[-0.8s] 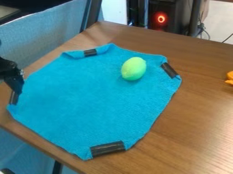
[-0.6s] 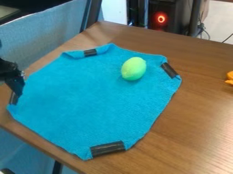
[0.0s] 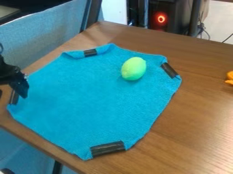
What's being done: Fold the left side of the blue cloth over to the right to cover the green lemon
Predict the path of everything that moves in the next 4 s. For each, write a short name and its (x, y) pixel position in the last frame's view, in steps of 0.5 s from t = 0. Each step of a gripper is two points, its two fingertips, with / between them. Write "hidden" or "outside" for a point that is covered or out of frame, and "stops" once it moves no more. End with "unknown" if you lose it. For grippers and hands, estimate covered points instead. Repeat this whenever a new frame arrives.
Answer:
blue cloth with black tape: (94, 97) (94, 97) (92, 97) (92, 96) (103, 93) (109, 91) (116, 86) (122, 83) (126, 81)
black robot gripper: (25, 98)/(0, 99) (26, 100)/(0, 102) (18, 101)/(7, 102) (17, 98)/(13, 98) (41, 66)/(36, 68) (72, 56)/(66, 58) (101, 43)/(96, 45) (124, 36)/(119, 38) (137, 35)/(132, 37)

